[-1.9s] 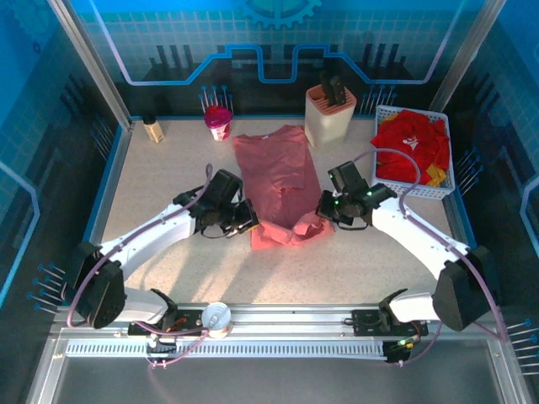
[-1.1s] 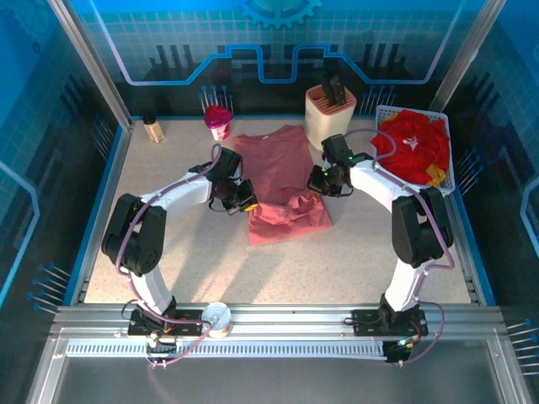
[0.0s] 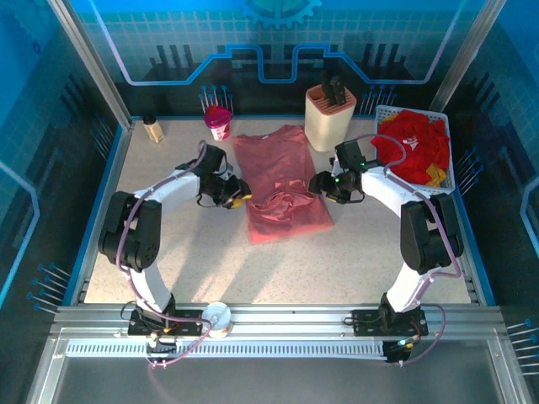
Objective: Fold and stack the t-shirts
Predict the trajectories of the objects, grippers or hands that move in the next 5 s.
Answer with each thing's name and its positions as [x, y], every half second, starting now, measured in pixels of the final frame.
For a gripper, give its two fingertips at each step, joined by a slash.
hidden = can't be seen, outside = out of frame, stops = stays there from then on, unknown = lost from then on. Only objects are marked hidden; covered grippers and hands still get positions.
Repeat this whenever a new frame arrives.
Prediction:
robot's left gripper: [243, 202]/[250, 197] [259, 227]/[263, 225] [262, 203]/[265, 201] [243, 181]/[246, 180] [268, 207]/[271, 206] [257, 197]/[259, 196] [247, 205]/[249, 204] [243, 228]/[255, 222] [260, 243]/[270, 238] [265, 242]/[270, 240] [266, 241]/[269, 240]
robot's right gripper: [312, 191]/[327, 197] [303, 206]/[314, 209] [295, 191]/[304, 193] [299, 176]/[310, 178] [297, 186]/[310, 189] [300, 194]/[311, 198] [305, 193]/[319, 200] [315, 195]/[333, 202] [333, 218]/[350, 224] [334, 220]/[348, 225] [332, 222]/[345, 224]

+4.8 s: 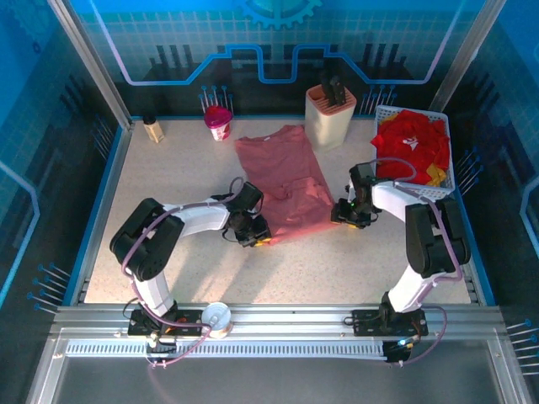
pink t-shirt: [286, 185] [286, 190] [285, 194] [283, 206] [280, 214] [280, 206] [281, 198] [282, 195] stops
robot's left gripper: [265, 242]/[269, 240] [268, 240]/[270, 239] [266, 240]/[266, 240] [247, 260]/[247, 260] [239, 268]/[239, 268] [242, 245]/[242, 245] [245, 218]/[245, 218] [246, 202]/[246, 202] [244, 193]/[244, 193] [244, 186]/[244, 186] [224, 177]/[234, 170]
robot's right gripper: [334, 221]/[347, 225] [327, 222]/[337, 224] [334, 223]/[335, 223] [328, 257]/[328, 257] [331, 257]/[331, 257] [332, 225]/[333, 225] [330, 203]/[331, 203] [325, 186]/[326, 186] [315, 171]/[315, 172] [312, 168]/[312, 168] [295, 156]/[317, 160]

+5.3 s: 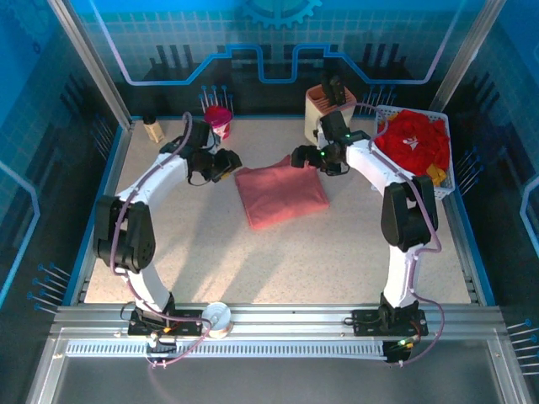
pink t-shirt: [281, 192] [281, 192] [281, 192] [280, 192] [262, 197] [262, 197] [262, 197] [262, 197] [260, 197] [259, 197] [241, 198]
robot's left gripper: [230, 173]/[239, 167] [275, 205]/[284, 199] [274, 217]/[281, 213] [268, 217]/[274, 214] [242, 219]/[255, 215] [215, 192]/[229, 189] [218, 204]/[232, 200] [222, 202]/[230, 200] [217, 199]/[223, 199] [219, 202]/[226, 202] [212, 202]/[212, 202]
robot's right gripper: [296, 164]/[321, 169] [289, 184]/[309, 196] [289, 188]/[304, 202] [303, 186]/[317, 201] [306, 180]/[322, 194] [309, 186]/[327, 198] [309, 189]/[326, 201] [308, 193]/[326, 205] [309, 195]/[325, 207] stops

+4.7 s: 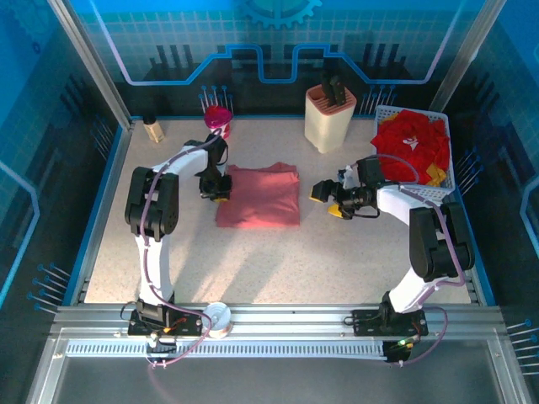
pink t-shirt: [259, 197] [229, 199] [200, 201] [171, 204] [167, 201] stops
robot's left gripper: [223, 201]/[224, 201] [199, 206]/[199, 206] [150, 211]/[150, 211] [136, 206]/[136, 206] [130, 201]/[134, 201] [110, 194]/[139, 195] [130, 184]/[161, 180] [165, 209]/[192, 203] [169, 188]/[197, 185] [172, 189]/[200, 188] [172, 190]/[200, 188]
robot's right gripper: [311, 197]/[327, 210] [312, 200]/[327, 212] [312, 200]/[327, 212] [311, 203]/[326, 215] [312, 207]/[328, 220] [314, 208]/[331, 220] [325, 192]/[348, 201] [351, 200]/[380, 203] [349, 196]/[377, 194] [350, 191]/[379, 189] [352, 189]/[381, 187]

